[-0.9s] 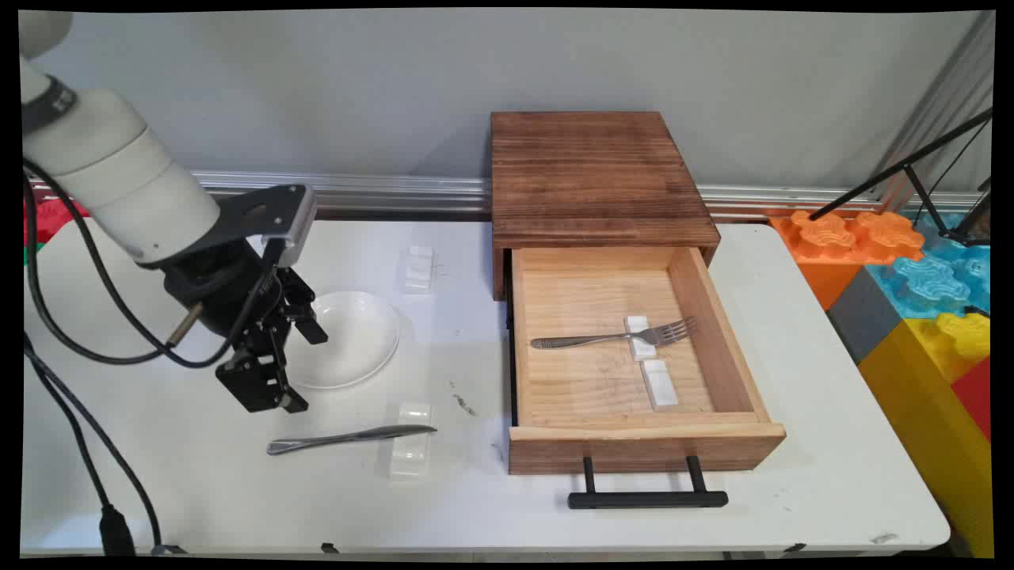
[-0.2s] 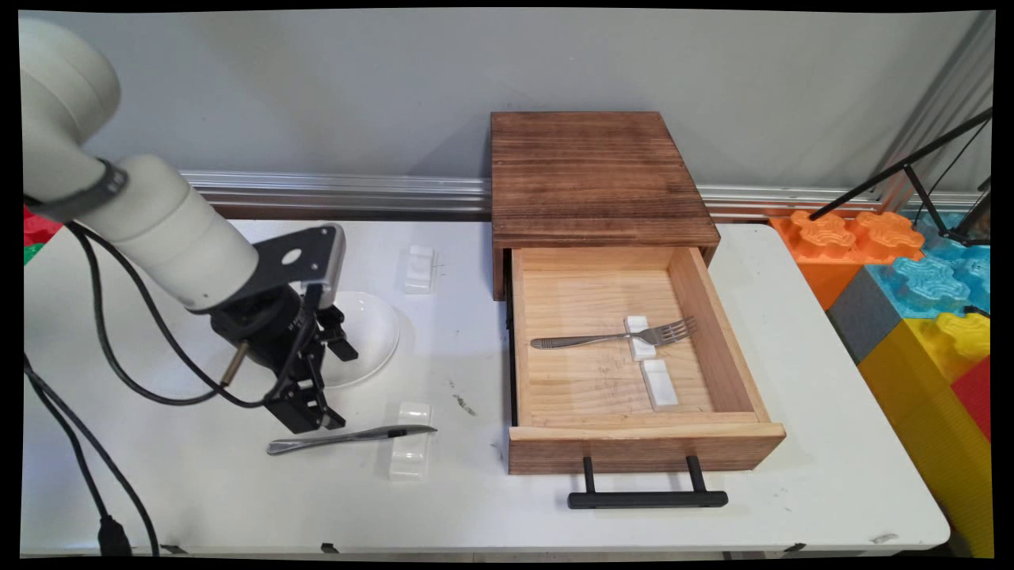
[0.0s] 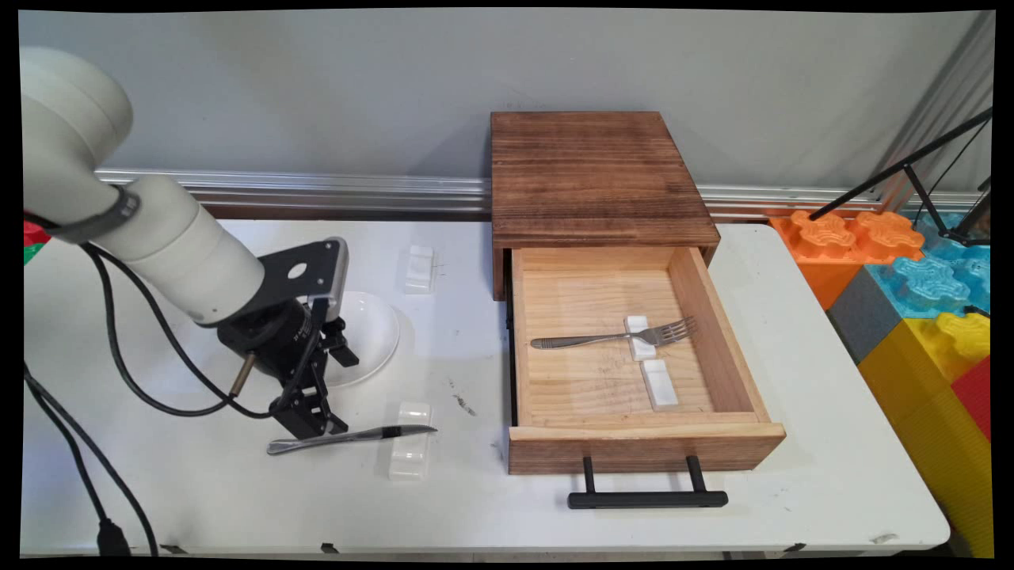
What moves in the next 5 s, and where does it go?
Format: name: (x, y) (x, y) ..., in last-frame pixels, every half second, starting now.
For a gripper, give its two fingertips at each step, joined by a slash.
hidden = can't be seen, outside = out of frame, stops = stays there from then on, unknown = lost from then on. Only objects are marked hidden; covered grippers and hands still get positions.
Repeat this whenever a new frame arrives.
silver table knife: (352, 437) (352, 437) (352, 437) (352, 437) (352, 437) (352, 437) (352, 437) (350, 435) (345, 435) (361, 420) (398, 376)
black robot gripper: (344, 429)/(357, 363) (337, 442)/(348, 376) (336, 453)/(345, 386) (340, 463)/(351, 397) (342, 466)/(353, 399) (344, 466)/(353, 399) (347, 450)/(352, 417) (347, 440)/(349, 429) (342, 441)/(344, 430) (357, 425)/(359, 414) (392, 382)/(395, 372)

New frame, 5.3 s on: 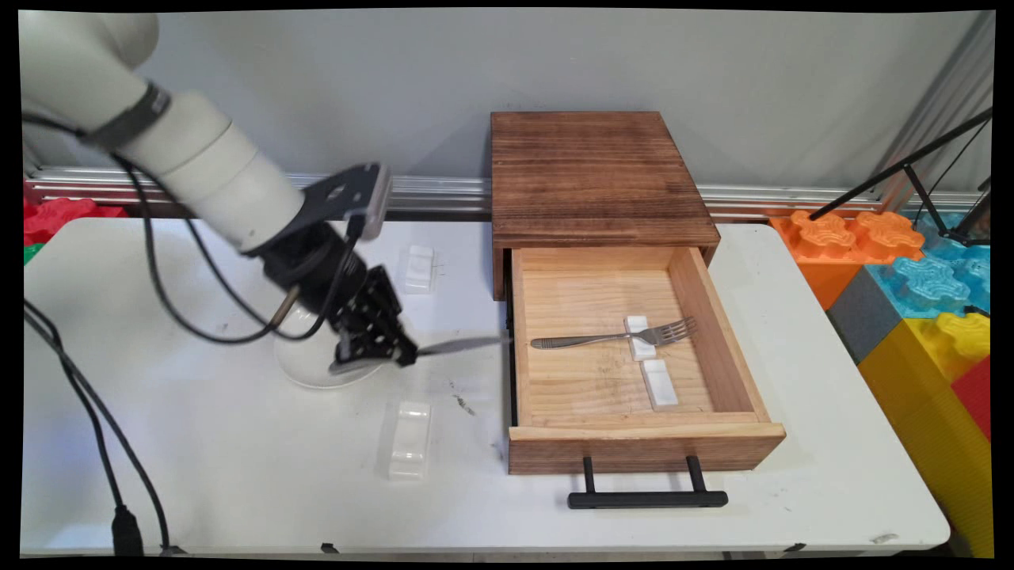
silver table knife: (418, 353) (494, 312) (570, 312) (632, 320) (648, 339) (642, 352) (635, 360) (631, 368) (628, 376) (623, 384) (619, 391)
black robot gripper: (410, 359)/(414, 350) (483, 319)/(485, 308) (559, 320)/(559, 309) (621, 328)/(619, 317) (637, 347)/(635, 336) (634, 360)/(632, 349) (624, 368)/(623, 357) (621, 375)/(619, 365) (619, 382)/(618, 373) (616, 389)/(614, 379) (615, 397)/(612, 379)

